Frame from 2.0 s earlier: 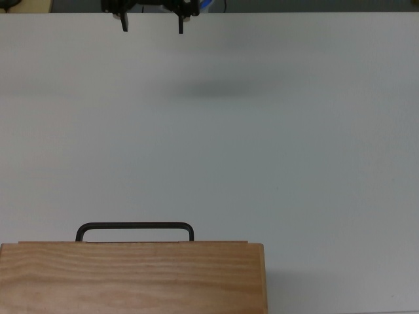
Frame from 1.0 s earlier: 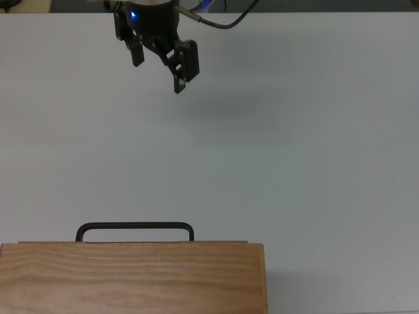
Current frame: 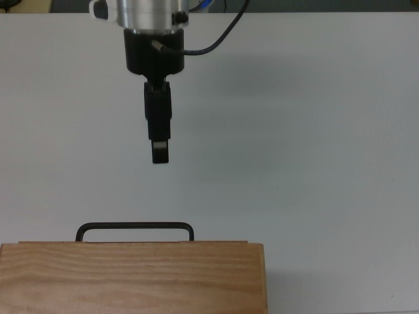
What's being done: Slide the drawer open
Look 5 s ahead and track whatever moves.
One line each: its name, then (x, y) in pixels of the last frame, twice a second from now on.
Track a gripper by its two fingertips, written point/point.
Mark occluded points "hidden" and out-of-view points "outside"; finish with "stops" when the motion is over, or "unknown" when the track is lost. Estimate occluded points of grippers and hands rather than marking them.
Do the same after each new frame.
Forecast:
wooden drawer with black handle: (134, 275) (134, 275) (134, 275) (134, 275) (134, 275) (134, 275) (134, 269) (135, 260) (137, 248) (138, 239) (139, 228)
gripper: (159, 135)/(160, 160) (154, 186)/(147, 205) (138, 203)/(124, 219) (149, 213)/(138, 231) (142, 227)/(137, 234) (141, 231)/(139, 234) (142, 226)/(140, 229) (143, 207)/(141, 210) (145, 188)/(143, 191) (146, 174)/(144, 178) (148, 159)/(146, 163)

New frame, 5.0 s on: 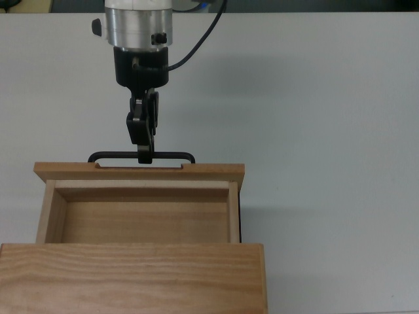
wooden drawer with black handle: (139, 228) (141, 213) (142, 199) (143, 186) (144, 179) stops
gripper: (148, 159)/(146, 163) (152, 148)/(150, 153) (153, 122)/(152, 127) (151, 100)/(150, 106) (148, 85)/(147, 91) (143, 67)/(141, 77) (139, 39)/(140, 59) (143, 14)/(169, 47) (134, 16)/(177, 39) (127, 21)/(175, 33) (136, 25)/(184, 30)

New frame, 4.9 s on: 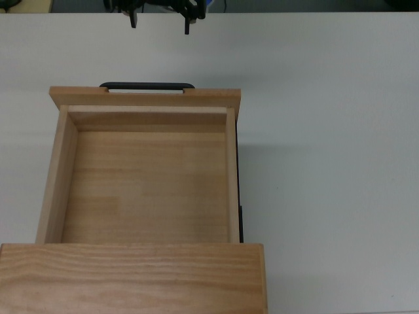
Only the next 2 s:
gripper: (137, 25)/(186, 31) (134, 25)/(182, 30) (133, 26)/(182, 30) (127, 30)/(175, 35) (126, 30)/(175, 35)

